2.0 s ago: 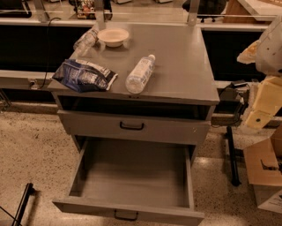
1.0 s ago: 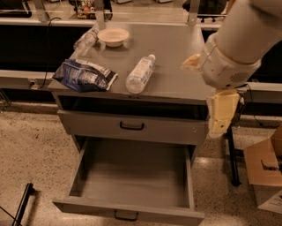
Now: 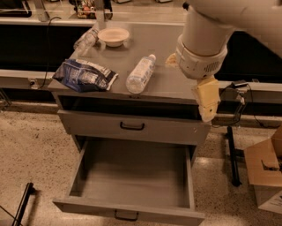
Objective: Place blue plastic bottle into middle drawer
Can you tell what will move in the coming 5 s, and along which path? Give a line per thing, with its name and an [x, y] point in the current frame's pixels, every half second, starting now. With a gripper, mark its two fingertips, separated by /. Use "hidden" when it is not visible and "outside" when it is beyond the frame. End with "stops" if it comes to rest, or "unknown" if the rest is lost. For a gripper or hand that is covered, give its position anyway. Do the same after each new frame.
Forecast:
clear plastic bottle with blue label: [141, 74] [141, 74] [141, 74] [141, 74] [141, 74] [141, 74] [141, 74] [141, 73] [142, 73] [145, 73] [153, 77]
robot gripper with yellow fingers: [166, 65]/[207, 121] [163, 60]/[207, 108] [161, 59]/[206, 103] [144, 55]/[196, 91] [133, 56]/[186, 84] [125, 59]/[178, 80] [117, 62]/[169, 76] [123, 64]/[163, 76] [129, 66]/[158, 75] [135, 69]/[157, 77] [140, 72]/[165, 83]

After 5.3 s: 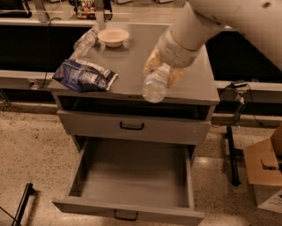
clear plastic bottle with blue label: [158, 80] [186, 98] [197, 105] [186, 117] [179, 131] [175, 141] [173, 151] [168, 164] [160, 173] [153, 178] [148, 178]
robot gripper with yellow fingers: [144, 74]/[170, 87] [171, 93]/[198, 105] [182, 100]/[209, 112] [174, 112]/[197, 124] [169, 127]/[187, 137] [166, 139]/[182, 147] [164, 149]/[179, 157] [159, 162]/[173, 170] [152, 171]/[165, 178] [145, 176]/[159, 184] [141, 176]/[154, 184]

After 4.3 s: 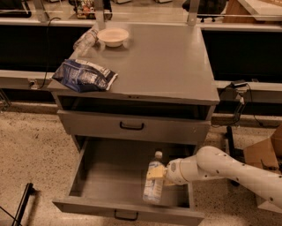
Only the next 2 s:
clear plastic bottle with blue label: [155, 178] [150, 178] [145, 178] [143, 177] [141, 177]
robot gripper with yellow fingers: [147, 176]/[160, 184] [142, 176]/[156, 184] [137, 175]/[151, 184] [136, 175]/[149, 183] [134, 174]/[148, 183]

